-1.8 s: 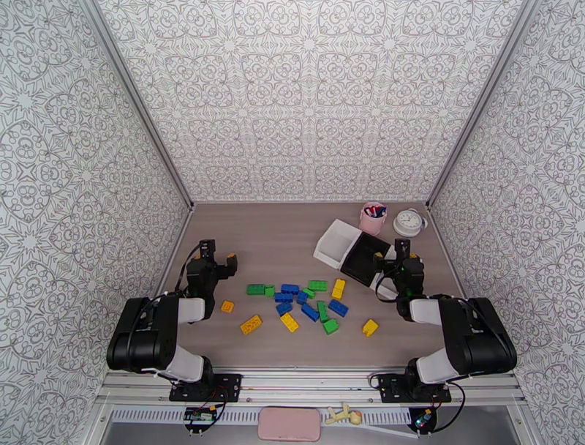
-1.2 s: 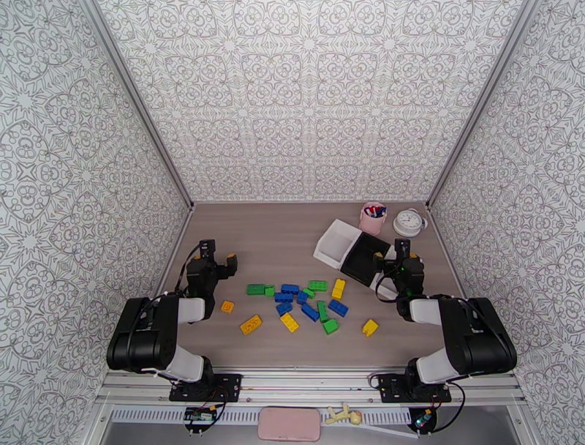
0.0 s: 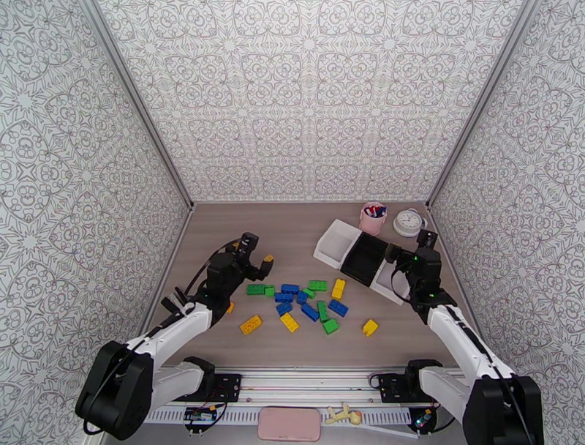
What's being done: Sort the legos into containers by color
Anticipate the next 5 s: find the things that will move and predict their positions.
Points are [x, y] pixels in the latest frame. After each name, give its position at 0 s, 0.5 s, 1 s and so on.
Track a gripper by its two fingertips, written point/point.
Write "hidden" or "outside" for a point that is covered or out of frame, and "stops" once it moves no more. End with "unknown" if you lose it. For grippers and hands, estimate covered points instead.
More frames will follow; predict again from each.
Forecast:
white and black three-bin container: [365, 259] [365, 259] [365, 259] [364, 260] [347, 255] [323, 245] [303, 235] stops
left gripper: [237, 244]/[271, 257] [289, 269]/[310, 290] [295, 272]/[314, 295] [298, 273]/[316, 297] [295, 273]/[313, 297] [290, 274]/[309, 298] [286, 277]/[306, 299] [283, 275]/[303, 298] [278, 272]/[298, 296] [285, 276]/[299, 303] [288, 281]/[299, 309]
right gripper: [391, 247]/[428, 256] [393, 272]/[420, 283] [397, 278]/[412, 285] [399, 280]/[407, 285] [384, 271]/[391, 274] [362, 255]/[369, 256] [345, 239]/[351, 239] [342, 238]/[355, 239] [342, 246]/[363, 249] [333, 275]/[353, 278] [333, 283]/[347, 286]

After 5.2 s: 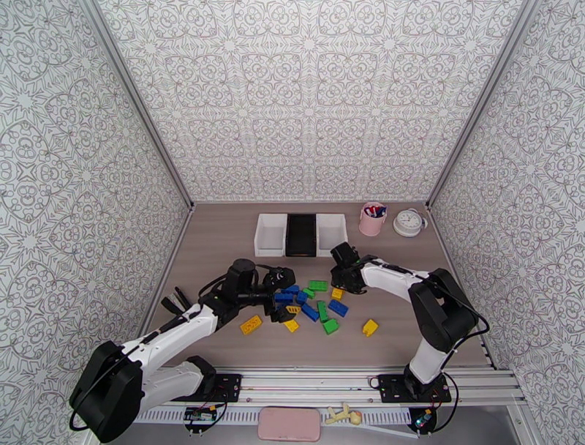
small yellow brick: [339, 285] hidden hidden hidden [326, 237] [326, 237] [326, 237] [326, 237] [326, 237] [326, 237] hidden
left gripper: [288, 281]/[299, 309] [281, 270]/[297, 295] [278, 267]/[296, 290] [270, 263]/[293, 283] [252, 261]/[280, 273] [240, 272]/[266, 274] [242, 282]/[264, 283] [243, 288]/[265, 288] [245, 281]/[265, 281] [246, 275]/[264, 275] [251, 251]/[269, 251]
right gripper: [334, 284]/[346, 287] [335, 270]/[347, 273] [329, 246]/[340, 248] [324, 231]/[341, 233] [318, 236]/[343, 231] [305, 254]/[326, 236] [298, 268]/[315, 246] [298, 268]/[314, 246] [297, 266]/[315, 244] [296, 264]/[315, 242] [296, 261]/[317, 240]

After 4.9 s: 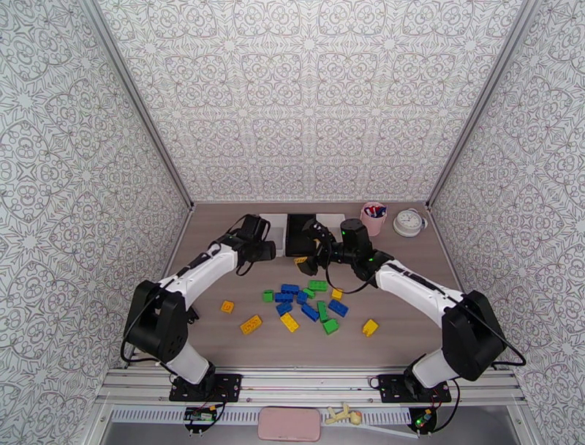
long blue brick: [290, 289] [290, 289] [290, 289] [290, 289] [290, 289] [290, 289] [290, 289] [290, 289] [293, 277] [300, 248] [306, 224]
left gripper: [250, 255]/[268, 255] [256, 236]/[273, 236] [255, 225]/[274, 223] [246, 223]/[270, 219] [227, 231]/[254, 222] [208, 242]/[235, 229] [209, 242]/[236, 229] [210, 242]/[238, 230] [215, 244]/[244, 234] [225, 248]/[256, 245] [236, 251]/[269, 255]
right gripper: [296, 261]/[316, 241] [297, 259]/[318, 239] [297, 261]/[317, 241] [294, 267]/[312, 247] [289, 279]/[303, 260] [285, 291]/[293, 274] [286, 292]/[292, 278] [287, 293]/[291, 282] [291, 281]/[294, 272] [297, 253]/[303, 244] [302, 229]/[309, 221]

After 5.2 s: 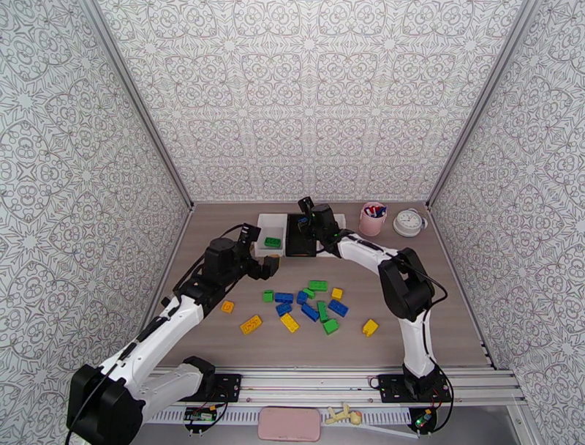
left gripper: [242, 250]/[275, 258] [242, 254]/[274, 260] [241, 262]/[273, 266] [248, 283]/[275, 284] [252, 294]/[274, 295] [256, 295]/[273, 295] [261, 296]/[272, 296] [260, 288]/[272, 289] [260, 253]/[272, 254] [261, 228]/[274, 228] [253, 226]/[275, 226]
right gripper: [301, 227]/[308, 220] [296, 227]/[309, 218] [294, 232]/[315, 219] [300, 249]/[319, 231] [303, 261]/[320, 239] stops

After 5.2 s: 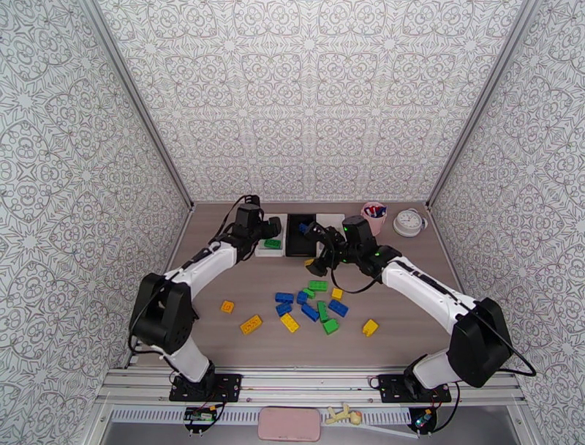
long green brick: [317, 286] [317, 286] [317, 286] [317, 286] [316, 283] [313, 272] [304, 252] [282, 232] [271, 222] [273, 230] [275, 236]
left gripper: [250, 225]/[275, 225] [250, 241]/[277, 249] [255, 259]/[281, 275] [262, 267]/[284, 286] [263, 268]/[285, 289] [264, 269]/[285, 290] [262, 268]/[284, 289] [254, 268]/[280, 286] [249, 268]/[277, 283] [230, 272]/[261, 278] [212, 279]/[240, 290]
right gripper: [305, 262]/[324, 241] [314, 278]/[326, 257] [320, 291]/[326, 270] [318, 294]/[320, 277] [317, 289]/[319, 278] [314, 278]/[317, 267] [306, 258]/[311, 248] [282, 237]/[288, 229] [271, 227]/[277, 219] [269, 230]/[282, 218] [275, 235]/[294, 220]

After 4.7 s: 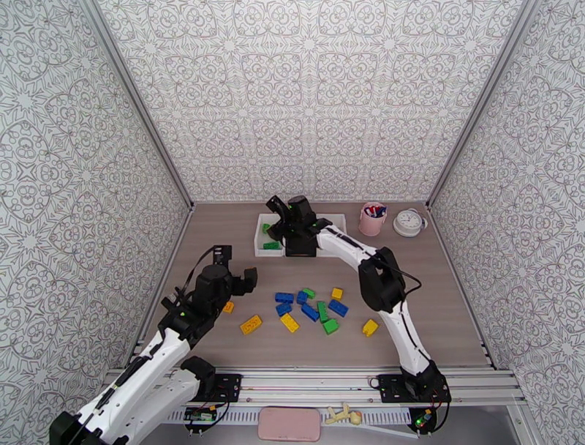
small orange-yellow brick: [228, 307] [228, 307] [228, 307] hidden hidden hidden hidden hidden hidden [332, 232] [332, 232]
left gripper: [218, 276]/[251, 276] [212, 284]/[236, 298] [218, 298]/[232, 311] [223, 300]/[232, 308] [228, 288]/[238, 295] [248, 265]/[258, 271] [286, 233]/[295, 237] [309, 220]/[318, 221] [312, 218]/[325, 220] [304, 215]/[327, 218] [294, 228]/[317, 240]
right gripper: [269, 233]/[285, 219] [278, 238]/[299, 221] [282, 245]/[306, 222] [284, 245]/[309, 223] [294, 246]/[321, 224] [309, 246]/[337, 228] [329, 244]/[359, 234] [339, 243]/[371, 236] [343, 245]/[375, 237] [346, 246]/[378, 239] [354, 254]/[386, 254]

